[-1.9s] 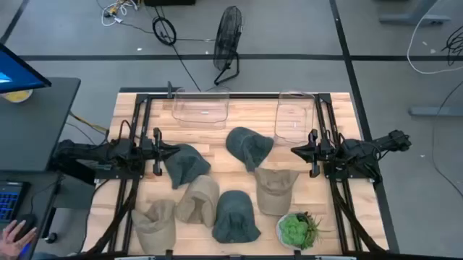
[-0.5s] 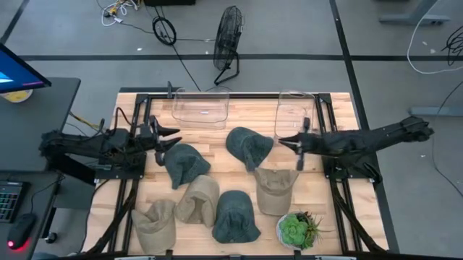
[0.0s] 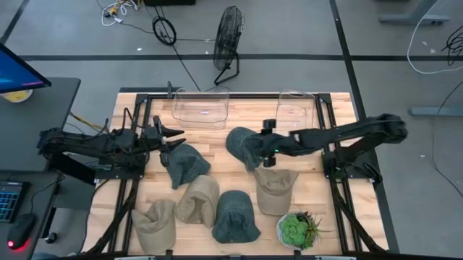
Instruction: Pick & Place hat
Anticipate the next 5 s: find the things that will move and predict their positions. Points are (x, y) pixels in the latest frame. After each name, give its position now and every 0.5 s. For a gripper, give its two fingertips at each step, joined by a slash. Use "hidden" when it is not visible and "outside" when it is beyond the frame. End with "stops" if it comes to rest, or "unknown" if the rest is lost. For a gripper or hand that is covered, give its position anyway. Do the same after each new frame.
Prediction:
dark green cap: (249, 147) (248, 146) (244, 146) (262, 119) (280, 104) (290, 106) (298, 108) (298, 110) (297, 112) (297, 116) (299, 121)
robot's left gripper: (185, 132)/(187, 139) (190, 135)/(191, 142) (193, 138)/(194, 145) stops
robot's right gripper: (254, 144)/(254, 134) (249, 145)/(248, 136) (246, 141)/(246, 140) (265, 110)/(265, 110) (301, 104)/(301, 104) (309, 105)/(310, 105) (307, 106)/(308, 106) (305, 108)/(310, 105) (284, 109)/(288, 104) (284, 118)/(287, 111) (288, 132)/(290, 126)

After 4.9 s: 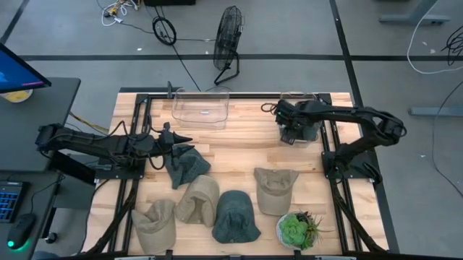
dark green cap: (299, 121) (299, 121) (299, 123) (289, 118) (280, 113) stops
clear plastic container: (298, 118) (298, 118) (298, 118) (288, 116) (279, 115) stops
robot's left gripper: (193, 140)/(194, 146) (193, 140)/(194, 146) (193, 140)/(194, 146) (193, 140)/(194, 146) (193, 140)/(194, 146) (193, 140)/(194, 146) (193, 138)/(195, 144) (195, 144)/(196, 150) (181, 153)/(185, 157) (178, 158)/(182, 162) (184, 161)/(185, 161)
robot's right gripper: (288, 131)/(291, 125) (287, 123)/(290, 116) (315, 130)/(319, 125) (301, 125)/(302, 123) (286, 126)/(286, 125) (285, 128)/(285, 128) (283, 123)/(284, 120) (256, 138)/(257, 130) (249, 141)/(250, 134) (247, 143)/(248, 136) (241, 143)/(242, 136)

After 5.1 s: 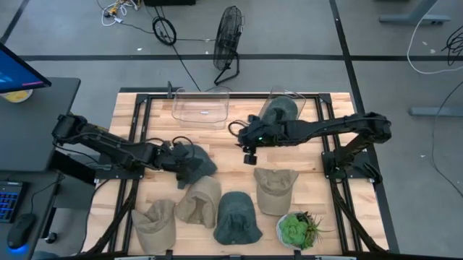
dark green cap: (192, 165) (205, 152) (209, 154) (211, 156) (235, 134) (267, 114) (276, 114) (279, 118) (280, 119) (281, 119) (284, 118)
robot's left gripper: (188, 159)/(188, 160) (202, 148)/(202, 149) (209, 151)/(209, 152) (209, 149)/(210, 152) (205, 125)/(211, 132) stops
robot's right gripper: (235, 145)/(236, 138) (210, 154)/(210, 147) (213, 149)/(213, 142) (217, 147)/(217, 146) (233, 130)/(233, 129) (282, 104)/(282, 104) (284, 108)/(285, 107) (288, 116)/(290, 113) (278, 112)/(283, 106) (268, 117)/(269, 116) (270, 124)/(270, 124)

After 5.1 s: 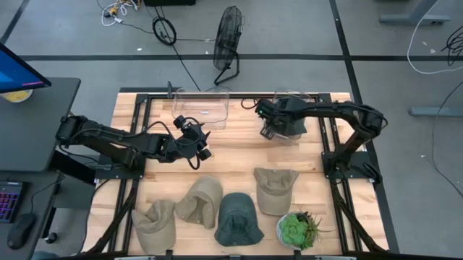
dark green cap: (238, 220) (238, 220) (238, 220) (238, 220) (238, 220) (238, 220) (238, 220) (238, 220) (239, 220) (243, 200) (249, 174)
robot's left gripper: (204, 124)/(210, 131) (204, 124)/(209, 132) (203, 125)/(209, 132) (203, 125)/(209, 132) (204, 125)/(209, 132) (213, 159)/(214, 168) (210, 174)/(210, 183) (208, 189)/(208, 199) (218, 198)/(218, 207) stops
robot's right gripper: (271, 122)/(271, 121) (299, 120)/(299, 120) (291, 128)/(291, 128) (286, 127)/(286, 127) (287, 128)/(288, 127) (278, 125)/(280, 122) (247, 165)/(247, 157) (241, 206)/(239, 197) (237, 222)/(235, 213) (237, 215)/(236, 210) (241, 195)/(241, 195)

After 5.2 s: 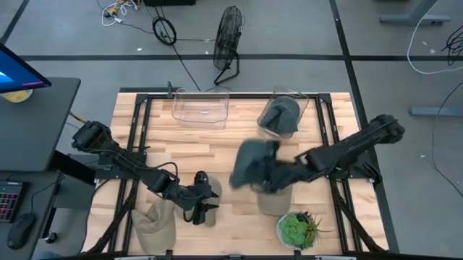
dark green cap: (252, 164) (290, 107) (280, 115) stops
robot's right gripper: (252, 163)/(252, 163) (286, 105)/(286, 105) (284, 105)/(284, 105) (282, 109)/(283, 106) (283, 117)/(286, 111) (285, 125)/(285, 125) (283, 126)/(283, 126) (273, 123)/(275, 120) (265, 175)/(265, 166) (267, 189)/(268, 180) (268, 188)/(269, 182)

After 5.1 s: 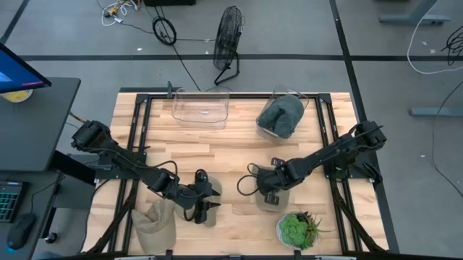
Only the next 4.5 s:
tan cap: (273, 187) (245, 153) (220, 113) (210, 97) stops
robot's left gripper: (220, 195)/(220, 204) (219, 191)/(220, 200) (204, 174)/(206, 183) (198, 163)/(201, 172) (198, 164)/(201, 172) (199, 156)/(203, 164) (200, 121)/(206, 126) (207, 104)/(212, 109) (212, 101)/(217, 106) (214, 102)/(214, 102)
robot's right gripper: (267, 185)/(267, 182) (244, 153)/(244, 153) (222, 110)/(222, 109) (209, 95)/(209, 94) (212, 99)/(213, 98) (213, 106)/(216, 99) (232, 128)/(233, 120) (248, 157)/(248, 148) stops

